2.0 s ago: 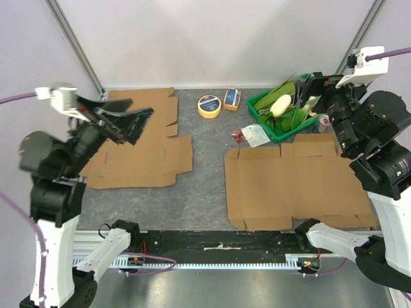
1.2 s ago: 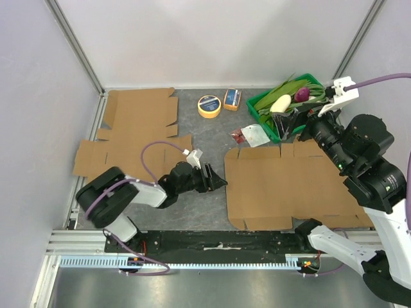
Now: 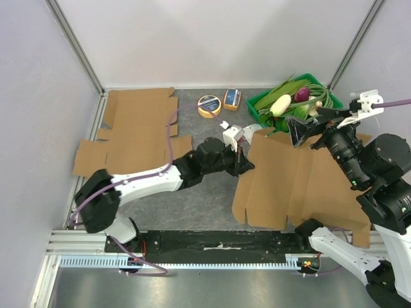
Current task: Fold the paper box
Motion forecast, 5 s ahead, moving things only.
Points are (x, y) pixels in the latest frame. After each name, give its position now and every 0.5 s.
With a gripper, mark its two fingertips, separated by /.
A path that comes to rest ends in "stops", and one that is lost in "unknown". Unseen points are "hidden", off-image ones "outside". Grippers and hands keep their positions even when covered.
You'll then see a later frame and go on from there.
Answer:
brown cardboard box blank: (304, 184) (251, 153) (224, 156) (197, 160) (199, 170) (216, 152) (214, 153) (213, 153) (219, 147) (226, 147) (231, 148)
robot's left gripper: (254, 166)/(254, 166) (207, 147)/(207, 147) (161, 164)/(161, 164) (157, 172)/(157, 172) (151, 181)/(167, 183) (160, 139)/(182, 140) (163, 119)/(176, 117) (177, 112)/(180, 112) (177, 110)/(177, 110) (177, 115)/(177, 115) (180, 123)/(180, 123)
robot's right gripper: (288, 113)/(316, 105) (260, 110)/(285, 100) (249, 149)/(269, 156) (242, 179)/(252, 192) (252, 170)/(252, 170) (265, 134)/(265, 134) (260, 129)/(260, 129) (257, 128)/(257, 128) (265, 129)/(267, 128) (282, 104)/(303, 101) (215, 104)/(223, 87)

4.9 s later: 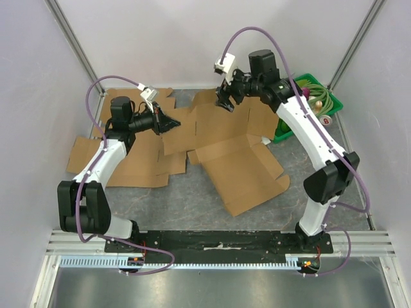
brown cardboard box blank: (231, 148) (228, 156) (216, 169) (216, 169) (214, 167) (211, 161) (208, 154) (206, 147) (208, 146) (210, 145) (220, 155)
small white packet: (258, 136) (258, 148) (253, 185) (253, 191) (252, 192) (253, 192) (255, 191) (257, 191) hidden hidden hidden
robot's left gripper: (180, 123)/(180, 123) (181, 127)/(181, 127) (169, 118)/(177, 123) (183, 101)/(194, 106) (203, 104)/(204, 104) (196, 119)/(205, 122) (229, 194)/(232, 197) (246, 199)/(249, 202) (265, 182)/(271, 186) (260, 183)/(269, 192) (248, 211)/(251, 226)
robot's right gripper: (216, 102)/(223, 86) (212, 104)/(214, 96) (216, 110)/(216, 110) (219, 110)/(219, 110) (218, 108)/(218, 108) (212, 103)/(212, 103) (214, 96)/(214, 96) (218, 93)/(218, 93) (223, 91)/(223, 91) (227, 91)/(227, 91) (230, 104)/(230, 104)

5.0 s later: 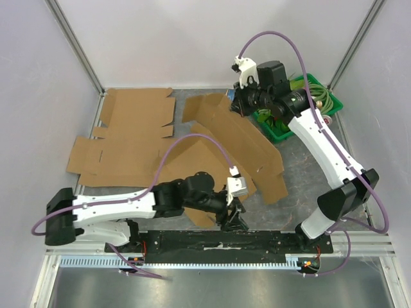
brown cardboard box blank: (222, 157) (237, 154) (236, 134) (242, 147) (247, 160) (246, 170) (242, 167) (240, 169) (240, 171) (235, 183) (234, 189)
robot's left gripper: (246, 211)/(249, 226) (219, 181)/(227, 195) (197, 170)/(209, 182) (194, 167)/(207, 177) (180, 156)/(197, 164) (197, 145)/(209, 148) (203, 153)/(213, 155) (199, 147)/(206, 148) (209, 150)/(212, 150) (212, 156)/(218, 158) (201, 156)/(210, 160)
robot's right gripper: (231, 108)/(231, 108) (253, 103)/(253, 103) (247, 82)/(247, 82) (249, 79)/(249, 79) (247, 102)/(247, 102) (240, 117)/(240, 117) (247, 112)/(247, 112) (243, 112)/(243, 112) (242, 115)/(242, 115) (228, 127)/(228, 127) (226, 133)/(226, 133)

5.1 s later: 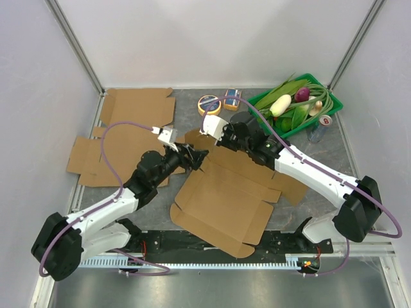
brown cardboard box blank: (234, 191) (234, 191) (233, 188) (232, 186) (235, 186) (240, 186) (246, 185) (249, 183) (249, 182) (251, 183) (256, 184)
robot's left gripper: (194, 145)/(207, 150) (197, 131)/(210, 137) (206, 131)/(206, 131) (206, 131)/(206, 131) (207, 133)/(207, 133) (210, 136)/(210, 136) (213, 140)/(219, 142) (202, 163)/(202, 163) (205, 159)/(205, 159) (212, 163)/(213, 163) (200, 155)/(214, 157)
robot's right gripper: (224, 134)/(224, 134) (223, 135)/(223, 135) (224, 130)/(238, 120) (230, 143)/(241, 160) (232, 133)/(234, 146) (238, 135)/(239, 136) (247, 138)/(247, 138) (248, 137)/(248, 137) (247, 137)/(247, 137) (249, 146)/(249, 146) (250, 146)/(250, 146)

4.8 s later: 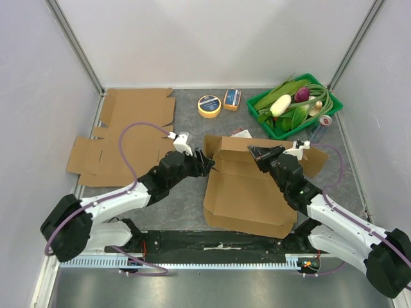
robot's left gripper: (203, 160)/(214, 161) (206, 154)/(208, 155) (210, 157)/(210, 157) (208, 158)/(219, 159) (210, 180)/(211, 180) (211, 180)/(211, 180) (201, 164)/(201, 164) (198, 165)/(201, 164) (210, 154)/(224, 156) (212, 153)/(212, 153) (221, 163)/(221, 163)

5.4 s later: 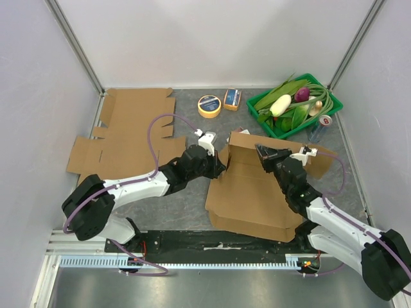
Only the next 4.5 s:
brown cardboard box blank: (260, 185) (260, 186) (259, 187) (258, 185) (256, 185) (253, 184) (251, 183) (250, 183) (244, 183) (235, 184)
robot's left gripper: (225, 167)/(225, 167) (212, 170)/(219, 174) (207, 155)/(218, 160) (224, 155)/(228, 158) (221, 149)/(228, 155) (219, 146)/(223, 148) (220, 142)/(220, 142) (211, 148)/(224, 154) (184, 146)/(197, 150) (188, 162)/(200, 166)
robot's right gripper: (256, 146)/(256, 146) (255, 150)/(255, 150) (254, 150)/(254, 150) (251, 148)/(251, 148) (251, 147)/(251, 147) (247, 146)/(247, 146) (247, 144)/(247, 144) (242, 148)/(242, 148) (232, 148)/(232, 148) (221, 147)/(221, 147)

